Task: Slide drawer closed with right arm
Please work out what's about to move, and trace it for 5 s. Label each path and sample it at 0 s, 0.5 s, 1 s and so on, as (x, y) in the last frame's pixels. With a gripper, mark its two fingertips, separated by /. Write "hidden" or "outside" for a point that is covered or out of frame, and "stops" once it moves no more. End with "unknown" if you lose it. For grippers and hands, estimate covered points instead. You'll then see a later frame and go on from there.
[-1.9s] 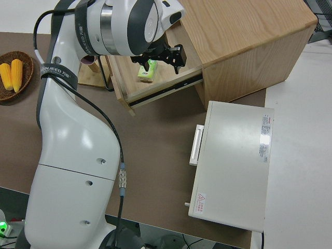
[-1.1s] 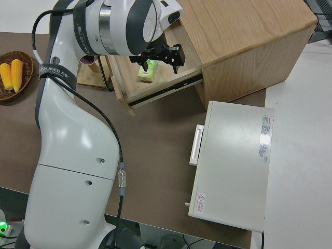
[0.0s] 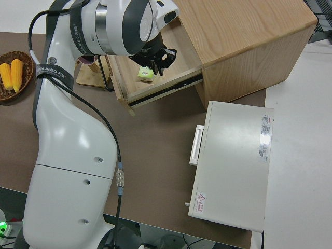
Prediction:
wooden drawer with black handle: (150, 59) (150, 59) (150, 59) (150, 59) (150, 59) (150, 59) (150, 59) (152, 59) (154, 58) (156, 57) (171, 51)
green tissue pack: (147, 70) (147, 70) (147, 70) (147, 70) (147, 70) (147, 70) (147, 70) (148, 70) (150, 69) (152, 68) (168, 62)
black robot gripper: (156, 75)/(161, 75) (138, 75)/(142, 75) (121, 75)/(124, 75) (104, 75)/(106, 75) (92, 75)/(95, 73) (92, 76)/(94, 74) (91, 76)/(94, 75) (94, 76)/(97, 75) (100, 75)/(102, 74) (105, 74)/(107, 73) (121, 71)/(123, 70)

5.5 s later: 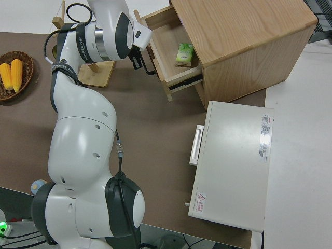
wooden drawer with black handle: (188, 44) (201, 39) (214, 33) (217, 32) (218, 32) stops
black robot gripper: (140, 68)/(142, 66) (156, 65)/(158, 63) (172, 62)/(174, 60) (176, 61)/(178, 59) (178, 61)/(180, 59) (177, 61)/(179, 59) (165, 61)/(168, 60) (149, 67)/(152, 65) (133, 72)/(135, 70) (143, 78)/(145, 78) (157, 85)/(159, 86)

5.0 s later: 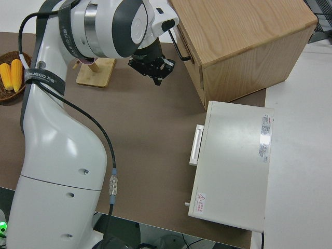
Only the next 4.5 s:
black robot gripper: (157, 85)/(159, 86) (153, 82)/(167, 85) (150, 80)/(175, 84) (146, 77)/(176, 83) (146, 79)/(177, 85) (145, 81)/(177, 87) (145, 83)/(176, 89) (143, 85)/(174, 90) (140, 84)/(171, 89) (138, 84)/(169, 88)

